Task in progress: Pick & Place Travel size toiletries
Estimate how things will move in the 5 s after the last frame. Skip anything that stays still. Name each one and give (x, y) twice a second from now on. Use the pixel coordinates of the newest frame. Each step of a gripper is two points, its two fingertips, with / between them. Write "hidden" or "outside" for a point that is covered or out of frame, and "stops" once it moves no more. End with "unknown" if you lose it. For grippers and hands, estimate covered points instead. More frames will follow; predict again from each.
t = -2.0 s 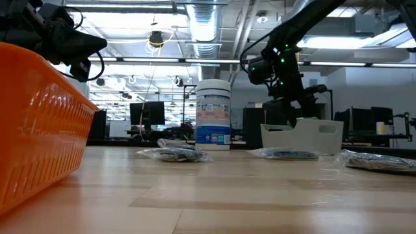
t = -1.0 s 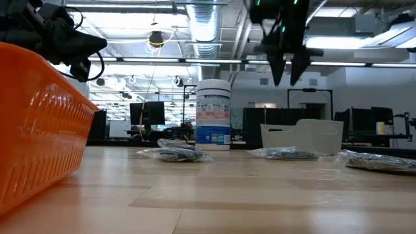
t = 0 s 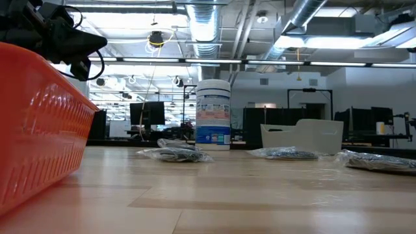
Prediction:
robot's left gripper: (105, 41)/(105, 41) (105, 40)/(105, 40) (105, 38)/(105, 38) (106, 38)/(106, 38) (106, 37)/(106, 37) (106, 37)/(106, 37) (108, 40)/(108, 40) (108, 37)/(108, 37) (113, 21)/(113, 21) (156, 42)/(155, 37) (153, 109)/(165, 108)
robot's right gripper: outside outside outside outside outside outside (367, 18)/(367, 18) (362, 38)/(362, 38) (353, 42)/(353, 42) stops

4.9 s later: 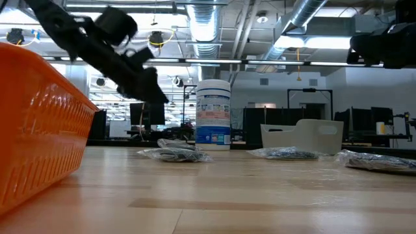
bagged dark cable coil: (177, 145) (177, 145) (178, 145) (178, 145) (179, 145) (191, 122) (114, 78) (16, 29) hidden hidden (5, 51)
robot's left gripper: (157, 101)/(167, 100) (151, 126)/(164, 122) (160, 139)/(174, 135) (159, 147)/(170, 145) (164, 143)/(166, 142) (174, 123)/(174, 123) (134, 38)/(134, 38) outside (11, 72)/(11, 71) outside (12, 47)/outside

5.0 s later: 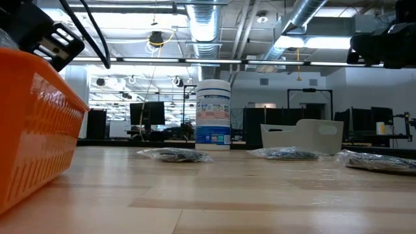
bagged brown-backed disc: (175, 155) (175, 155) (175, 155) (175, 155) (175, 155) (177, 154) (175, 151) (163, 82) (104, 34) (38, 29) hidden
robot's left gripper: (12, 47)/outside (64, 36)/outside (154, 60)/(138, 50) (150, 118)/(137, 120) (160, 131)/(146, 134) (157, 150)/(146, 153) (153, 151)/(151, 151) (159, 107)/(159, 107) outside (6, 49)/(6, 49) (3, 82)/(3, 82)

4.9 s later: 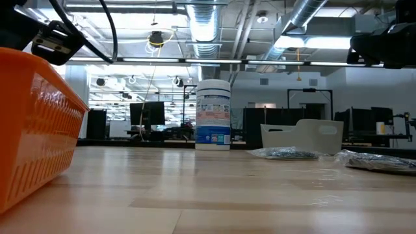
robot's left gripper: (3, 83)/(3, 83) outside outside (28, 32)/outside outside outside outside outside outside stops
robot's right gripper: (353, 42)/(353, 42) (353, 42)/(353, 42) (353, 42)/(353, 42) (353, 42)/(353, 42) (353, 42)/(353, 42) (353, 42)/(353, 42) (357, 4)/(357, 4) outside (329, 10)/(329, 10) (305, 52)/(305, 52) (360, 133)/(366, 135)

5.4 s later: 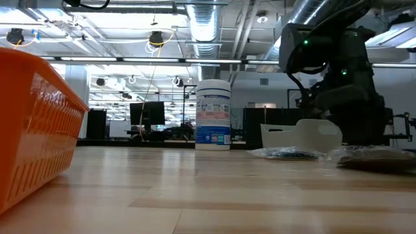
bagged dark disc: (374, 159) (372, 158) (341, 155) (257, 118) (219, 85) (207, 70) (198, 60) (185, 50) (165, 38) hidden hidden
robot's left gripper: outside outside outside (107, 4)/outside (148, 19)/(132, 1) (180, 41)/(167, 27) (193, 55)/(179, 39) (190, 54)/(185, 48) (148, 31)/(146, 28) outside outside
robot's right gripper: (364, 169)/(374, 167) (356, 168)/(358, 169) (319, 147)/(319, 147) (259, 89)/(259, 89) (220, 48)/(220, 48) (213, 32)/(213, 32) (213, 27)/(213, 27) (204, 16)/(204, 16) (203, 1)/(207, 12) stops

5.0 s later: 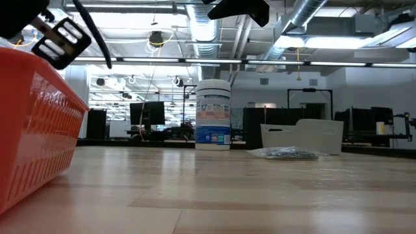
bagged dark disc: (287, 153) (287, 153) (287, 153) (287, 153) (287, 153) (287, 153) (289, 154) (291, 154) (293, 154) (273, 134) (248, 109)
robot's left gripper: outside outside (4, 28)/outside outside outside outside outside outside outside outside (129, 5)/outside
robot's right gripper: (203, 1)/(208, 15) (203, 1)/(208, 14) (203, 1)/(208, 14) (202, 7)/(207, 19) (205, 14)/(211, 26) (286, 111)/(304, 110) (277, 149)/(300, 152) (282, 153)/(298, 156) (290, 155)/(290, 155) (268, 134)/(268, 134) (237, 88)/(237, 88)

